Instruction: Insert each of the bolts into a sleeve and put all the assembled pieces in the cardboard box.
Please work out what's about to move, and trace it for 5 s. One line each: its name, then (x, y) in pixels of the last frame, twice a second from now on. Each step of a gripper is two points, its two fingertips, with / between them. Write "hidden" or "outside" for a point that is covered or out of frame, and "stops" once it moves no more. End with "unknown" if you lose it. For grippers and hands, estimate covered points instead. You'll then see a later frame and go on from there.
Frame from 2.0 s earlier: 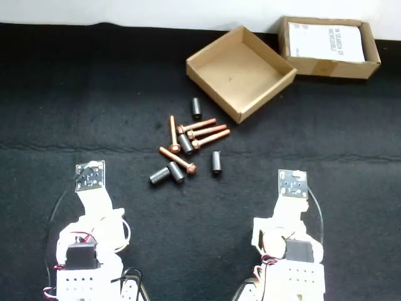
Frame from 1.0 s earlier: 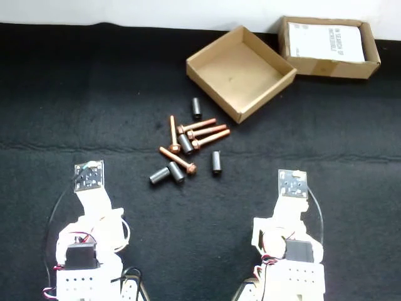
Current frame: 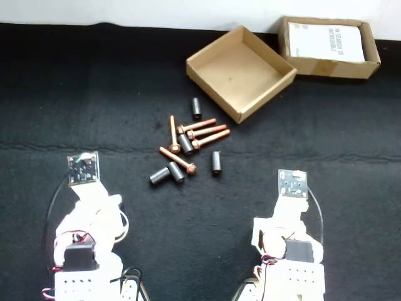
left gripper: (107, 204)/(110, 204) (80, 172)/(83, 172) (62, 191)/(65, 191) (58, 214)/(61, 214) (67, 208)/(70, 208) (80, 199)/(83, 199) (91, 190)/(94, 190) (84, 172)/(87, 172) (68, 161)/(71, 162) (81, 158)/(93, 158) (102, 157)/(124, 156)
right gripper: (271, 230)/(274, 230) (271, 230)/(274, 230) (271, 230)/(274, 230) (271, 230)/(274, 230) (271, 230)/(274, 230) (271, 229)/(274, 229) (271, 229)/(274, 229) (274, 205)/(278, 205) (278, 185)/(282, 185) (264, 176)/(270, 174) (245, 168)/(254, 166)

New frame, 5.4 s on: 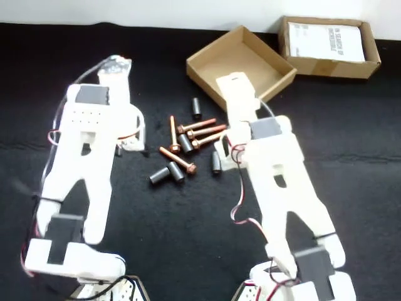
copper bolt: (179, 161) (179, 161) (179, 161) (179, 161) (179, 161) (179, 161) (179, 161) (179, 161) (176, 158) (172, 155) (172, 155)
left gripper: (118, 156)/(148, 154) (122, 157)/(151, 156) (126, 159)/(153, 158) stops
right gripper: (229, 162)/(242, 159) (220, 161)/(236, 157) (211, 160)/(230, 154) (207, 162)/(228, 156) (207, 166)/(227, 160) (206, 168)/(226, 162) (203, 168)/(225, 161) (200, 168)/(223, 160) (198, 166)/(216, 160) (196, 165)/(207, 161) (203, 161)/(213, 158)

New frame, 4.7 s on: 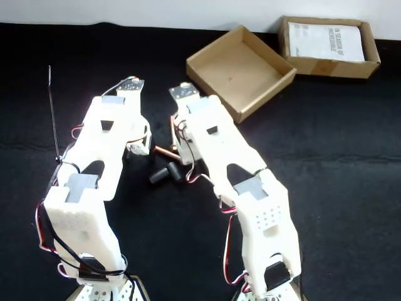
dark metal sleeve: (160, 176) (160, 176) (161, 178) (165, 184) (169, 190) stops
dark metal sleeve: (175, 172) (175, 172) (175, 172) (175, 172) (175, 172) (175, 172) (176, 172) (181, 170) (188, 165) stops
left gripper: (127, 160)/(154, 159) (127, 160)/(154, 159) (130, 158)/(154, 161) (138, 154)/(154, 167) (145, 150)/(154, 172) (156, 146)/(164, 167) (165, 144)/(172, 165) (170, 147)/(172, 174) (178, 144)/(178, 170) (180, 138)/(178, 163) (178, 134)/(178, 157)
right gripper: (197, 164)/(207, 161) (207, 160)/(217, 156) (229, 162)/(239, 160) (271, 176)/(281, 176) (313, 189)/(323, 192) (309, 192)/(321, 193) (306, 194)/(318, 194) stops

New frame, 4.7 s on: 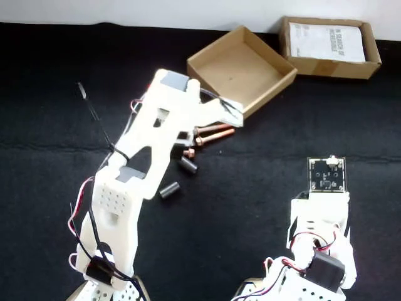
dark metal sleeve: hidden hidden hidden hidden hidden hidden (281, 182) (263, 174) (244, 166) (233, 164) (228, 166)
copper bolt: (176, 153) (176, 153) (176, 153) (176, 152) (178, 153) hidden hidden hidden (149, 23) (160, 40) (178, 69)
left gripper: (179, 132)/(178, 156) (177, 135)/(177, 158) (177, 139)/(177, 159) (178, 144)/(179, 156) (180, 150)/(182, 155) (184, 137)/(188, 141) (183, 116)/(189, 119) (167, 77)/(174, 79) (151, 38)/(159, 40) (155, 39)/(165, 43) (172, 67)/(183, 73)
right gripper: (305, 193)/(317, 193) (305, 193)/(317, 193) (306, 187)/(319, 188) (297, 189)/(309, 189) (287, 193)/(300, 192) (281, 188)/(294, 188) (272, 179)/(287, 180) (253, 171)/(268, 172) (235, 163)/(250, 164) (224, 161)/(239, 161) (218, 163)/(233, 163)

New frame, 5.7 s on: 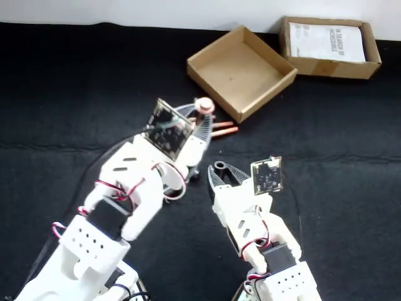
dark metal sleeve: (220, 168) (220, 156) (220, 156) hidden hidden hidden hidden hidden (220, 162) (222, 160) (226, 128)
copper bolt: (202, 110) (214, 117) (209, 114) (223, 129) (221, 124) (226, 120) (226, 133) (223, 144) (220, 159) (222, 158) (226, 126)
left gripper: (196, 106)/(209, 115) (209, 113)/(221, 120) (203, 112)/(217, 116) (217, 125)/(231, 132) (214, 122)/(227, 127) (220, 119)/(232, 123) (219, 131)/(231, 137) (214, 132)/(241, 146) (191, 135)/(215, 148) (146, 137)/(150, 138) (119, 148)/(122, 149)
right gripper: (211, 166)/(226, 164) (211, 156)/(226, 152) (211, 155)/(226, 151) (211, 155)/(226, 151) (211, 155)/(226, 152) (211, 155)/(226, 152) (211, 156)/(226, 152) (210, 156)/(225, 153) (210, 160)/(225, 158) (211, 156)/(228, 155) (216, 125)/(233, 123)

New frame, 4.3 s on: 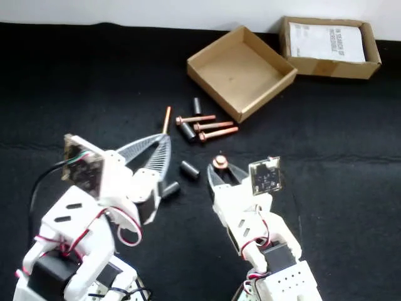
dark metal sleeve: (220, 168) (224, 148) (230, 99) (234, 59) hidden hidden hidden hidden (251, 78) stops
copper bolt: (220, 166) (224, 145) (230, 96) (234, 57) hidden hidden hidden hidden (251, 79) stops
left gripper: (163, 134)/(167, 135) (121, 142)/(124, 143) (116, 157)/(119, 158) (112, 169)/(115, 169) (112, 170)/(115, 170) (112, 170)/(115, 170) (112, 171)/(115, 171) stops
right gripper: (210, 165)/(226, 164) (214, 144)/(231, 142) (221, 97)/(236, 95) (232, 60)/(245, 59) (256, 65)/(266, 66) (247, 72)/(259, 72) (232, 84)/(252, 81) (220, 95)/(241, 91) (207, 139)/(224, 130) (196, 167)/(211, 154) (188, 176)/(202, 161)

